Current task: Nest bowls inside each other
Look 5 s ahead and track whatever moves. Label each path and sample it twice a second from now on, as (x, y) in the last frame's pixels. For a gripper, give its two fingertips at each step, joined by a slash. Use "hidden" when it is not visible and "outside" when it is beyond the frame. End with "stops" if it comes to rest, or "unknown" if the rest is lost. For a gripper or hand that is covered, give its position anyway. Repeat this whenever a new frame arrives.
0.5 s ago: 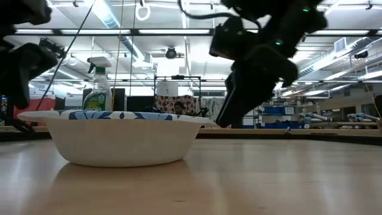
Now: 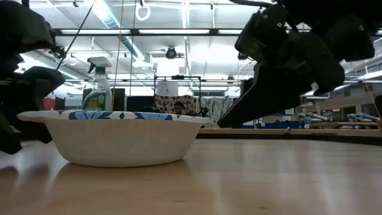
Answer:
white paper bowl with blue patterned rim: (119, 137) (120, 113) (121, 90) (125, 57) (123, 63) (134, 96) (136, 110) (141, 120) stops
robot's left gripper: (48, 139)/(15, 149) (59, 140)/(32, 149) (72, 123)/(45, 127) (92, 95)/(75, 91) (94, 88)/(85, 89) (102, 100)/(97, 107) (97, 110)/(90, 117) (98, 109)/(92, 114) (119, 89)/(114, 93) (123, 47)/(121, 43) (122, 36)/(119, 28)
robot's right gripper: (222, 124)/(219, 125) (211, 139)/(209, 138) (197, 126)/(195, 128) (180, 108)/(182, 114) (161, 100)/(166, 104) (174, 104)/(179, 105) (197, 111)/(201, 110) (148, 78)/(152, 83) (150, 113)/(155, 115) (193, 55)/(196, 59) (250, 55)/(251, 60)

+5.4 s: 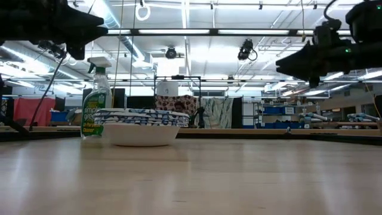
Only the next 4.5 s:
robot's left gripper: (108, 30)/(104, 21) (105, 41)/(101, 34) (104, 55)/(99, 49) stops
robot's right gripper: (275, 63)/(275, 69) (283, 62)/(283, 68) (284, 69)/(284, 76) stops

